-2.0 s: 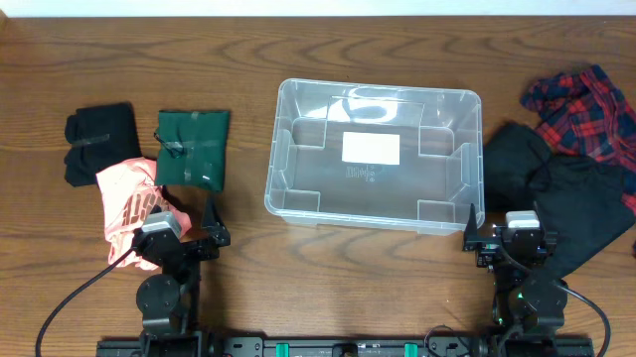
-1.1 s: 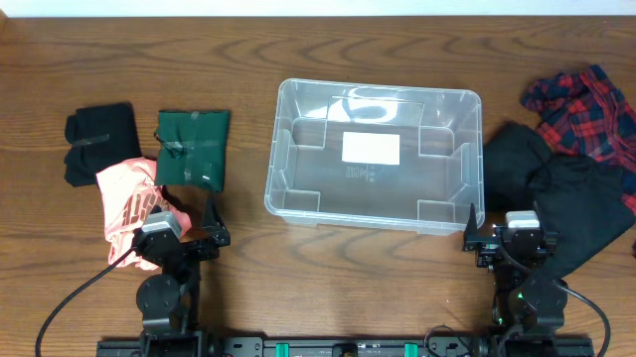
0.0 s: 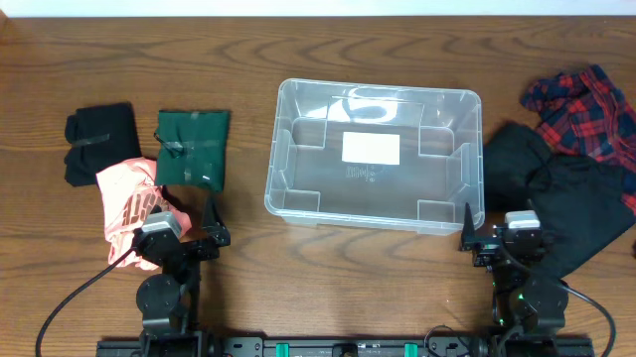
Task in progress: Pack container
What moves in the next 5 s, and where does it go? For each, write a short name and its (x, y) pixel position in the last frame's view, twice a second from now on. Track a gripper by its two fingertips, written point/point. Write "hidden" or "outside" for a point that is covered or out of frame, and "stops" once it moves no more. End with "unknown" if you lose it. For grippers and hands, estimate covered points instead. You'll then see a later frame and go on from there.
clear plastic bin: (375, 156) (375, 156) (375, 156) (375, 156) (354, 155) stops
large black garment: (558, 196) (555, 197) (553, 198) (553, 198) (549, 199) (549, 199) (549, 199) (550, 198) (554, 190) (547, 96) (386, 115)
robot's right gripper: (470, 203)/(526, 202) (493, 177)/(558, 179) (470, 143)/(524, 140) (511, 139)/(526, 143) (457, 135)/(477, 137) (491, 162)/(546, 160) (503, 205)/(556, 194) (510, 215)/(548, 207) (535, 204)/(537, 204) (558, 105)/(561, 104) (395, 129)/(397, 128)

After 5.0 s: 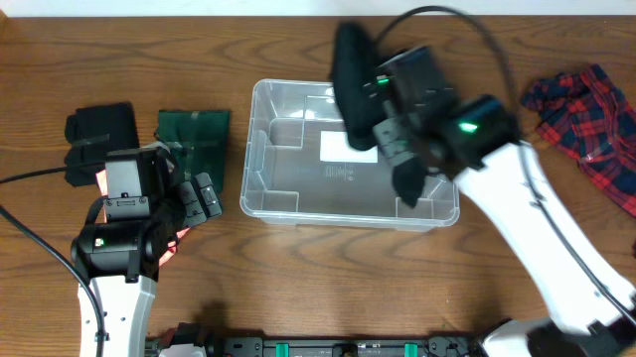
large black garment: (388, 113) (361, 146) (351, 159) stops
red plaid shirt: (594, 127) (594, 127) (594, 127) (594, 127) (594, 127) (593, 126) (539, 115) (415, 93) (351, 113) (351, 137) (352, 153)
robot's right gripper: (399, 127)/(401, 126) (379, 158)/(380, 157) (373, 146)/(417, 115) (549, 106)/(610, 98) (557, 153)/(608, 150) (601, 148)/(603, 147) (574, 104)/(577, 104) (446, 87)/(449, 86) (367, 141)/(369, 139) (333, 160)/(373, 131) (332, 144)/(335, 142)

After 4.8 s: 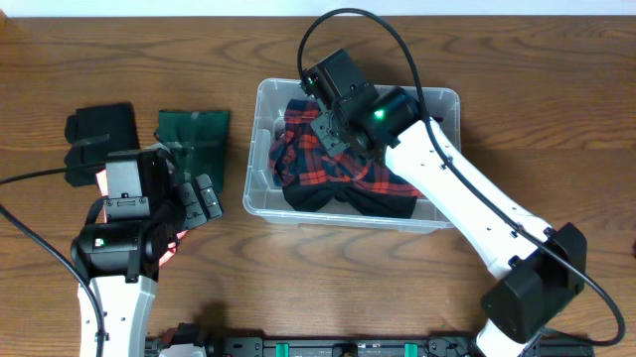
folded navy garment: hidden hidden hidden hidden hidden hidden (601, 171) (485, 103) (427, 146) (415, 162) (413, 162)
robot's right gripper: (332, 123)/(340, 118) (333, 166)/(334, 165) (489, 98)/(546, 117) (634, 205)/outside outside outside (634, 159)/(634, 159) (475, 137)/(475, 137) (431, 162)/(440, 165) (399, 135)/(435, 134) (395, 163)/(417, 160)

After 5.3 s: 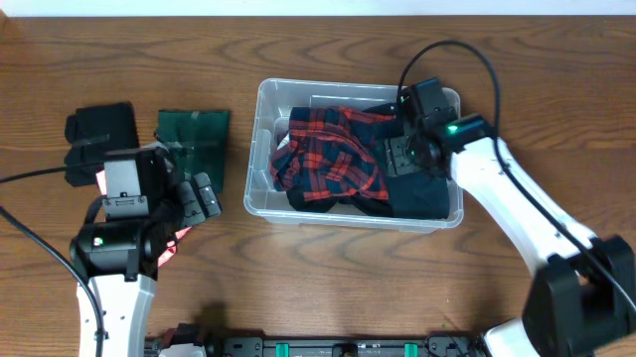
pink printed shirt: (140, 213) (140, 213) (149, 213) (159, 199) (188, 165) (295, 150) (393, 138) (415, 151) (413, 163) stops
robot's left gripper: (160, 203)/(210, 187) (77, 226)/(114, 186) (114, 230)/(143, 196) (145, 203)/(146, 202) (187, 138)/(188, 137) (332, 123)/(334, 122) (395, 122)/(397, 121) (412, 147)/(414, 146) (346, 136)/(388, 129) (399, 149)/(400, 149) (398, 164)/(399, 164)
robot's right gripper: (392, 156)/(425, 150) (441, 133)/(492, 129) (444, 135)/(494, 131) (450, 134)/(496, 131) (532, 128)/(585, 140) (533, 128)/(585, 142) (530, 129)/(581, 142) (524, 129)/(572, 141) stops

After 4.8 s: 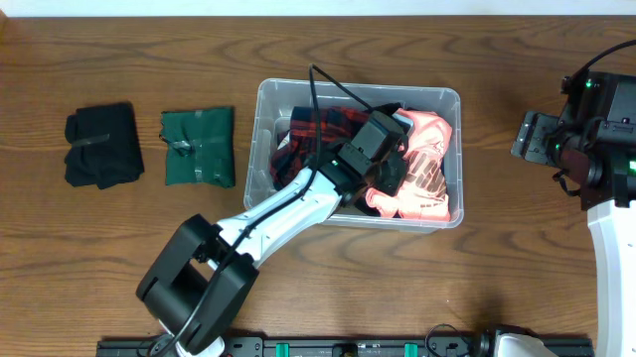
folded green garment: (199, 147) (199, 147) (199, 147) (203, 147) (190, 134) (297, 123) (353, 146) (344, 156) (342, 157) stops
robot's left gripper: (400, 165)/(401, 165) (297, 117)/(347, 131) (154, 134)/(189, 112) (180, 160)/(199, 143) (176, 123)/(177, 122) (290, 125)/(291, 125) (350, 140)/(352, 140) (288, 124)/(337, 123) (325, 149)/(330, 150) (266, 143)/(309, 148) (60, 136)/(106, 105)

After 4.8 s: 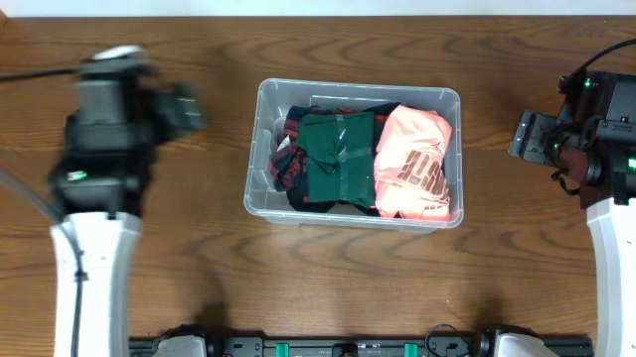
small folded black garment: (103, 145) (103, 145) (103, 145) (133, 146) (213, 132) (289, 124) (299, 143) (294, 148) stops
robot's left gripper: (113, 114)/(169, 93) (56, 168)/(88, 135) (65, 157)/(99, 131) (119, 147)/(120, 145) (120, 96)/(123, 94) (279, 122)/(283, 122) (280, 138)/(286, 136) (253, 105)/(292, 94) (289, 130)/(318, 126) (289, 129)/(318, 121) (291, 132)/(319, 111)
robot's right gripper: (520, 129)/(569, 141) (518, 135)/(567, 147) (517, 139)/(567, 151) (517, 140)/(567, 152) (516, 143)/(566, 155) stops

